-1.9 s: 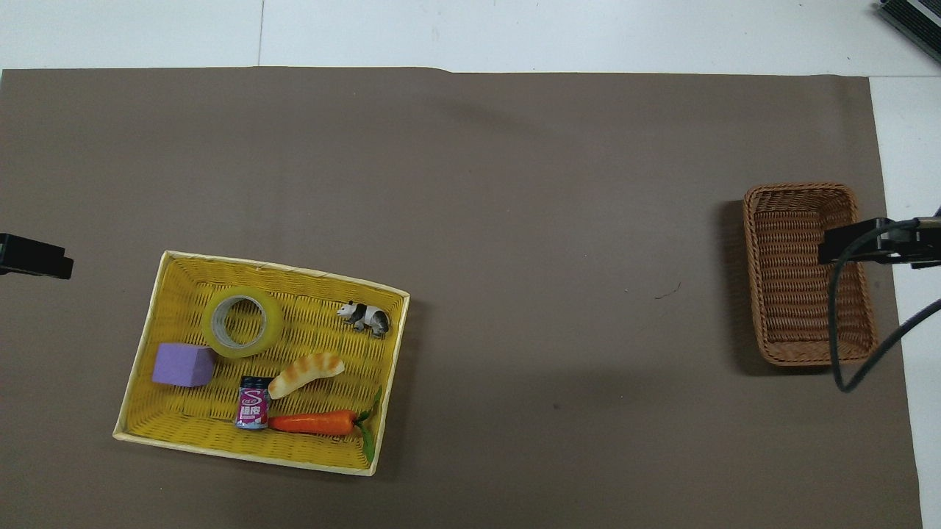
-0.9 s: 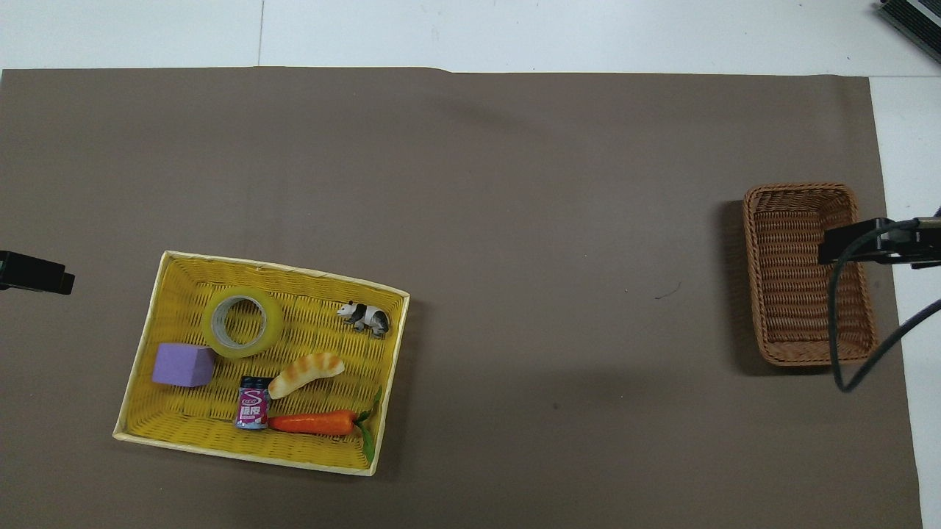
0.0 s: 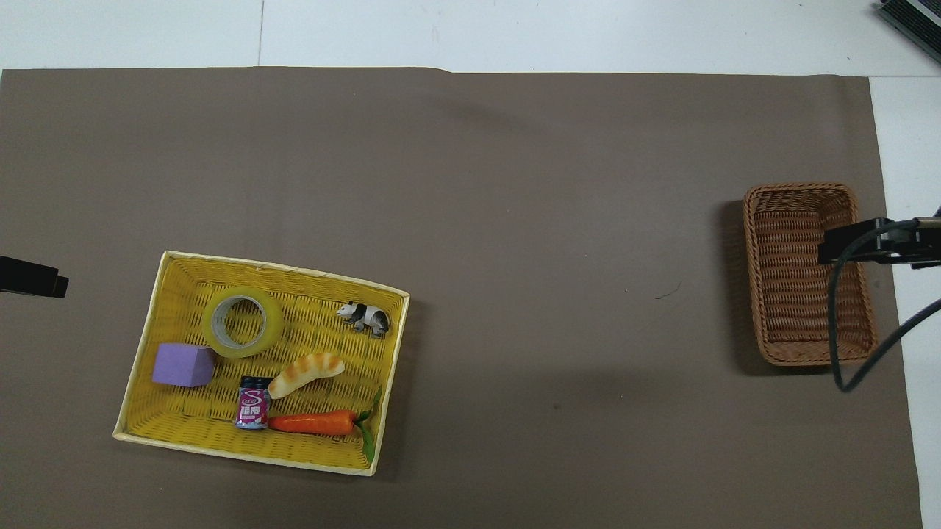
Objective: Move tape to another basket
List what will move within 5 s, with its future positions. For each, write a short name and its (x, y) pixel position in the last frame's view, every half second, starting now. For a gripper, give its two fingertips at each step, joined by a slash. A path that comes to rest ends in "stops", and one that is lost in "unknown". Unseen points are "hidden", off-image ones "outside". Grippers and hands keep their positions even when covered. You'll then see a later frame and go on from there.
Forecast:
yellow tape roll: (243, 322) (243, 322) (243, 322) (243, 322) (241, 325) (234, 320) (220, 305) (165, 269) (156, 266) (142, 276) (230, 293)
robot's left gripper: (53, 286)/outside (67, 283)/outside (157, 263)/(92, 258) (232, 302)/(179, 296) (245, 320)/(205, 316) (226, 318)/(214, 316) (199, 290)/(186, 289) (150, 269)/(134, 268) (109, 282)/(92, 281) (195, 290)/(177, 289) (309, 318)/(292, 317)
robot's right gripper: (912, 258)/(825, 254) (912, 258)/(824, 254) (911, 258)/(824, 255) (911, 258)/(824, 255) (911, 258)/(824, 255) (910, 258)/(823, 255) (904, 259)/(818, 256) (812, 253)/(733, 248) (645, 220)/(578, 212) (512, 212)/(451, 189) (490, 225)/(434, 198)

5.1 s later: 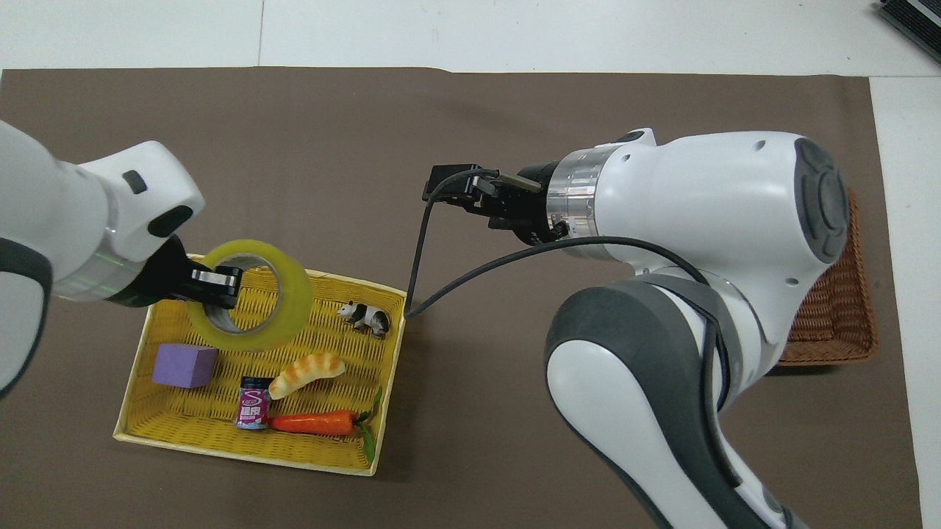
yellow tape roll: (250, 295) (365, 310) (371, 310) (382, 309) (417, 288) (429, 289) (435, 291) (479, 284) (630, 254) (763, 245) (821, 269)
robot's left gripper: (319, 319)/(303, 318) (352, 314)/(336, 314) (352, 315)/(337, 315) (369, 312)/(353, 312) (399, 291)/(383, 294) (410, 287)/(379, 294) (394, 264)/(328, 293) (282, 248)/(221, 275) (161, 249)/(88, 261) (93, 277)/(11, 283) (61, 277)/outside
robot's right gripper: (496, 227)/(441, 200) (527, 264)/(473, 244) (496, 290)/(438, 277) (469, 300)/(408, 290) (463, 308)/(412, 303) (455, 305)/(436, 301) (462, 296)/(462, 296) (549, 280)/(549, 280) (713, 247)/(713, 247) (796, 261)/(796, 261) (821, 275)/(821, 275)

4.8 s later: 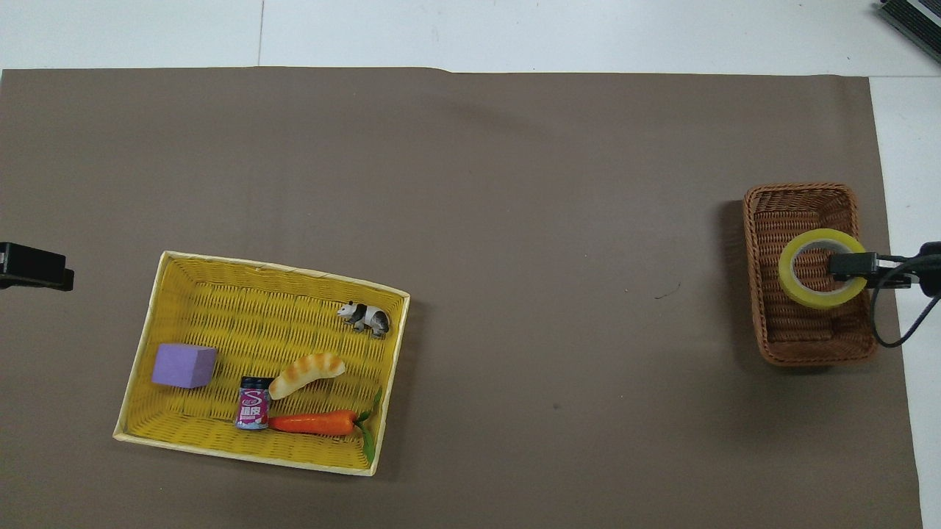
yellow tape roll: (823, 269) (815, 268) (805, 266) stops
robot's left gripper: (64, 280)/outside (63, 262)/outside (58, 263)/outside stops
robot's right gripper: (822, 273)/(822, 273) (816, 271)/(816, 271) (808, 272)/(800, 269) (852, 248)/(825, 237) (871, 195)/(818, 187) (843, 212)/(780, 201) (779, 241)/(710, 227) (879, 258)/(793, 244) (863, 264)/(776, 258) (864, 269)/(778, 263) (940, 280)/(844, 279)

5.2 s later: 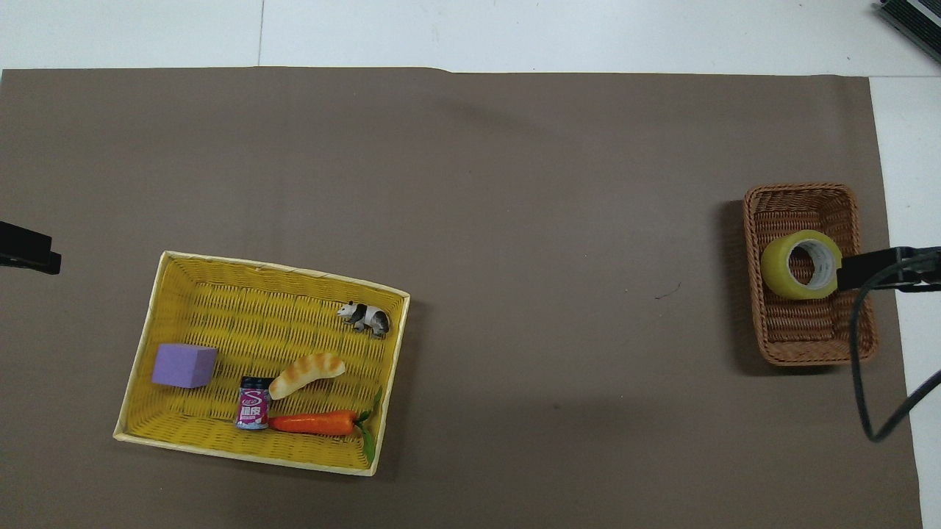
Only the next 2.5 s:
robot's right gripper: (932, 282)/(837, 282) (911, 292)/(818, 290) (903, 303)/(811, 297) (921, 289)/(832, 278) (928, 286)/(839, 279) outside/(854, 281)

